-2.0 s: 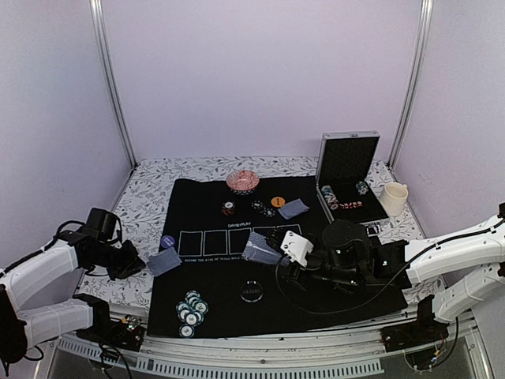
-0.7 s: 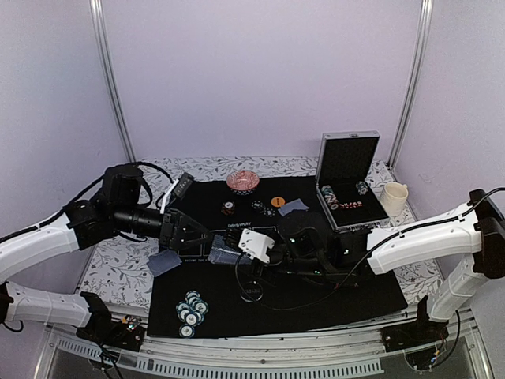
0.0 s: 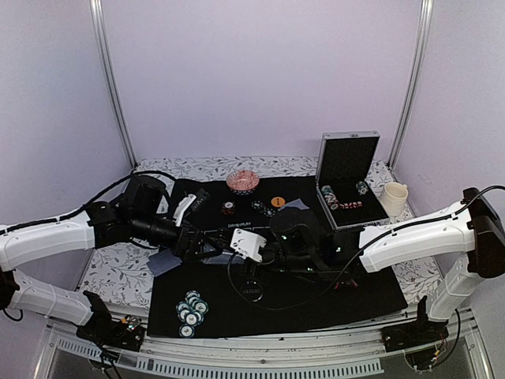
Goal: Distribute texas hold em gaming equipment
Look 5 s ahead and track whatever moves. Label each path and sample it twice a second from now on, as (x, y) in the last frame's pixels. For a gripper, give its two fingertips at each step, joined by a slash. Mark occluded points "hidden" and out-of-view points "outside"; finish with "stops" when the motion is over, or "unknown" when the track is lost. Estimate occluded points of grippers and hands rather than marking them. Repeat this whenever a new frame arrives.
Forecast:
deck of blue-backed cards: (221, 254) (222, 254) (221, 254) (221, 254) (221, 253) (221, 253) (222, 253) (228, 254) (235, 255) (243, 254) (248, 253)
face card with blue back: (222, 249) (222, 249) (222, 249) (222, 249) (221, 249) (221, 249) (221, 249) (218, 231) (214, 209) (198, 202) (183, 206)
left gripper: (222, 246)/(220, 253) (219, 249)/(218, 253) (220, 250)/(219, 254) (221, 251)/(219, 255) (220, 251)/(219, 255) (209, 249)/(208, 252) (205, 247)/(203, 250) (202, 229)/(200, 232) (198, 207)/(196, 210) (187, 200)/(186, 203) (178, 216)/(177, 219)
right gripper: (220, 241)/(225, 255) (222, 242)/(226, 256) (222, 243)/(226, 256) (222, 243)/(226, 256) (221, 243)/(226, 255) (221, 242)/(226, 255) (222, 242)/(226, 256) (227, 243)/(232, 256) (233, 244)/(239, 257) (241, 244)/(247, 257) (248, 242)/(253, 255)

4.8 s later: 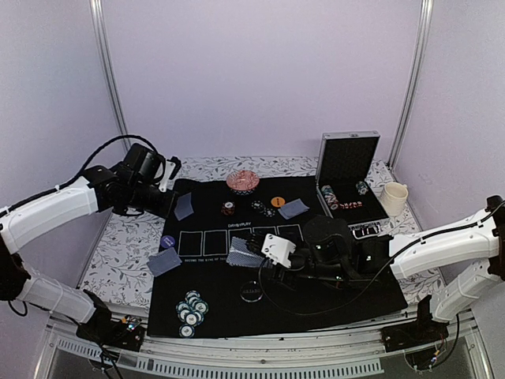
face card with blue back: (183, 206) hidden hidden hidden hidden hidden hidden (190, 244) stops
left gripper: (178, 204)/(177, 207) (178, 231)/(177, 233) (180, 245)/(180, 248) (186, 251)/(186, 255) (188, 249)/(187, 256) (197, 246)/(193, 256) (206, 242)/(198, 255) (216, 236)/(206, 251) (229, 223)/(226, 235) (248, 240)/(245, 246) (244, 241)/(243, 245)
right gripper: (247, 243)/(252, 256) (249, 241)/(254, 254) (250, 241)/(255, 253) (251, 240)/(255, 252) (252, 239)/(256, 252) (254, 239)/(257, 251) (256, 238)/(259, 251) (257, 238)/(259, 250) (254, 238)/(257, 250) stops

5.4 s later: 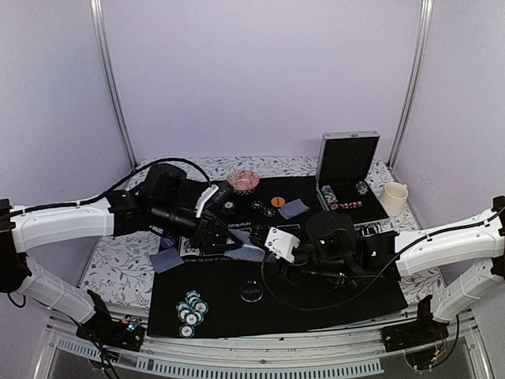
deck of blue-backed cards: (246, 249) (246, 249) (247, 248) (252, 251) (254, 250) (255, 248) (255, 247) (255, 247) (255, 245) (257, 245) (263, 248)
face card with blue back: (245, 245) (244, 244) (241, 240) (218, 199) hidden hidden hidden hidden (211, 244) stops
left gripper: (242, 242)/(241, 246) (235, 237)/(234, 240) (229, 232)/(228, 235) (206, 195)/(204, 198) (203, 209)/(202, 212) (207, 240)/(206, 243) (207, 249)/(206, 253) (206, 249)/(205, 255) (199, 247)/(201, 254) (184, 232)/(190, 240) (189, 229)/(195, 236)
right gripper: (250, 237)/(253, 250) (250, 237)/(253, 250) (250, 237)/(253, 250) (252, 240)/(258, 253) (254, 239)/(260, 252) (257, 237)/(261, 250) (257, 237)/(261, 249) (257, 237)/(261, 249) (259, 235)/(262, 247) (261, 236)/(263, 248) (268, 239)/(270, 251)

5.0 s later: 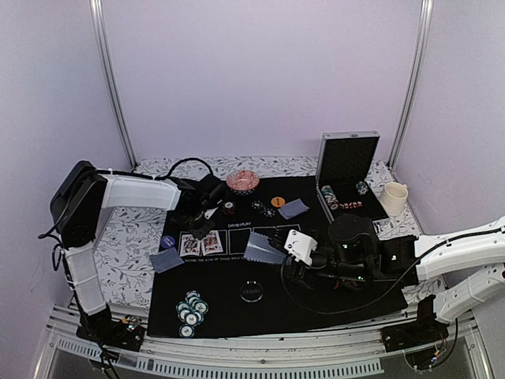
left gripper: (189, 229)/(196, 236) (198, 233)/(204, 238) (195, 226)/(201, 232) (192, 238)/(199, 245) (196, 248)/(202, 255) (198, 249)/(203, 256) (193, 249)/(199, 256) (194, 249)/(200, 257) (193, 246)/(200, 254) (231, 215)/(226, 226) (250, 235)/(247, 241)

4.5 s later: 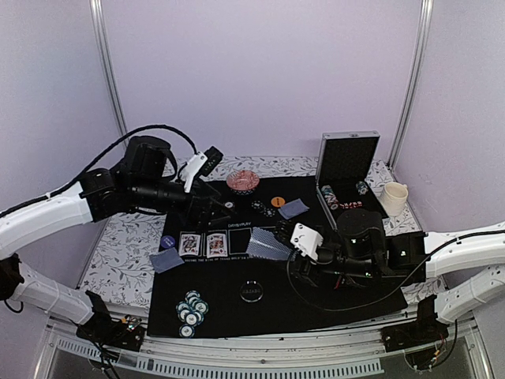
deck of blue-backed cards: (267, 245) (262, 247) (262, 247) (262, 247) (263, 248) (267, 246) (274, 245) (280, 243) (287, 239) (291, 240) (292, 239)
red diamonds number card: (267, 242) (263, 244) (262, 244) (258, 246) (253, 248) (241, 227) (228, 201) hidden hidden hidden (238, 241)
blue-backed playing card: hidden hidden hidden hidden hidden hidden (274, 242) (280, 241) (288, 237) (292, 238) (293, 237)
left gripper: (235, 212)/(229, 223) (252, 237)/(248, 242) (253, 238)/(251, 242) (250, 238)/(248, 241) (246, 238)/(245, 241) (231, 216)/(229, 220) (214, 192)/(212, 196) (214, 212)/(214, 215) (222, 231)/(222, 234) (233, 242)/(233, 247) (234, 242)/(237, 251)
right gripper: (274, 234)/(275, 247) (267, 236)/(269, 249) (267, 235)/(269, 249) (266, 235)/(269, 249) (266, 235)/(269, 249) (271, 235)/(274, 248) (278, 234)/(280, 247) (285, 231)/(286, 245) (294, 228)/(294, 242) (298, 227)/(298, 242) (298, 226)/(298, 242)

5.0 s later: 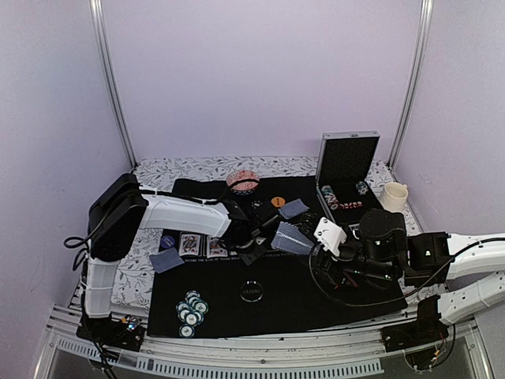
deck of blue-backed cards: (292, 239) (289, 240) (285, 240) (276, 240) (263, 244) (257, 245) hidden hidden hidden hidden hidden
blue-backed playing card: (293, 237) (289, 237) (286, 237) (277, 238) (264, 241) (256, 242) (242, 229) (229, 218) (215, 209) (202, 201) (198, 198)
left gripper: (234, 242)/(237, 251) (237, 233)/(236, 242) (241, 224)/(236, 234) (237, 206)/(244, 225) (246, 221)/(251, 240) (253, 244)/(252, 250) (239, 228)/(238, 233) (225, 216)/(224, 220) (212, 207)/(210, 211) (199, 198)/(197, 202) (195, 196)/(194, 200)
right gripper: (298, 226)/(298, 242) (295, 226)/(295, 242) (291, 226)/(292, 242) (280, 227)/(282, 242) (265, 231)/(268, 245) (257, 232)/(262, 246) (264, 206)/(267, 220) (280, 211)/(285, 221) (304, 243)/(315, 247) (328, 274)/(345, 272) (334, 281)/(353, 277)

